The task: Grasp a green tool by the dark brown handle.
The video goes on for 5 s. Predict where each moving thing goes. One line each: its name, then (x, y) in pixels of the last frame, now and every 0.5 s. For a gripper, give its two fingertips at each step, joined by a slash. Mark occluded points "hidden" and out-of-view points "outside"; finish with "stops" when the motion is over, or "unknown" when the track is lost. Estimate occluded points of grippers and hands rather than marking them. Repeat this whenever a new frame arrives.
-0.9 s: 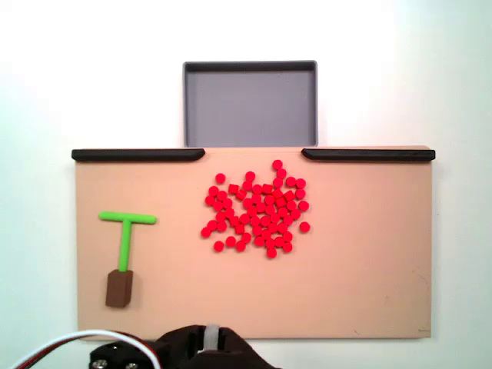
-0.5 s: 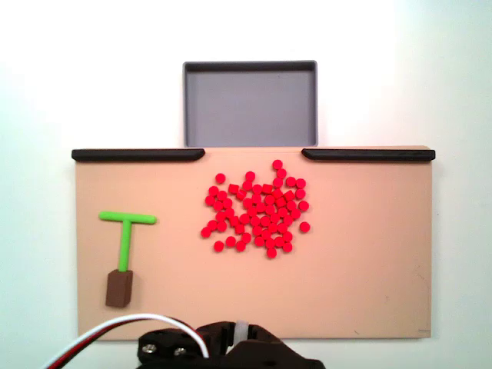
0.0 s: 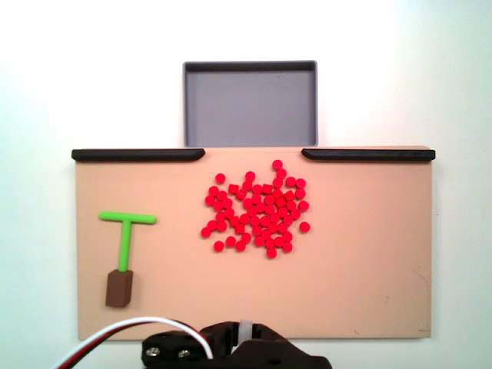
black robot gripper: (242, 322)/(249, 322) (233, 326)/(240, 326) (194, 315)/(201, 316) (155, 305)/(162, 305) (123, 297)/(131, 298) (119, 299)/(131, 301) (110, 294)/(136, 296) (102, 288)/(140, 290) (98, 284)/(143, 285) (101, 282)/(140, 284) (104, 284)/(135, 286)

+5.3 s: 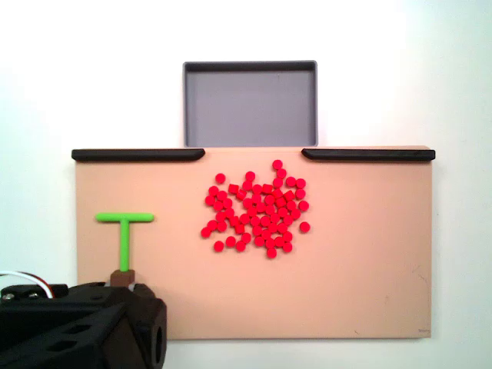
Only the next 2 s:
green T-shaped tool with brown handle: (124, 259) (132, 260) (190, 266) (248, 273) (285, 278)
black robot gripper: (107, 285)/(133, 287) (117, 289)/(144, 288) (179, 297)/(206, 295) (236, 302)/(265, 301) (270, 305)/(300, 307)

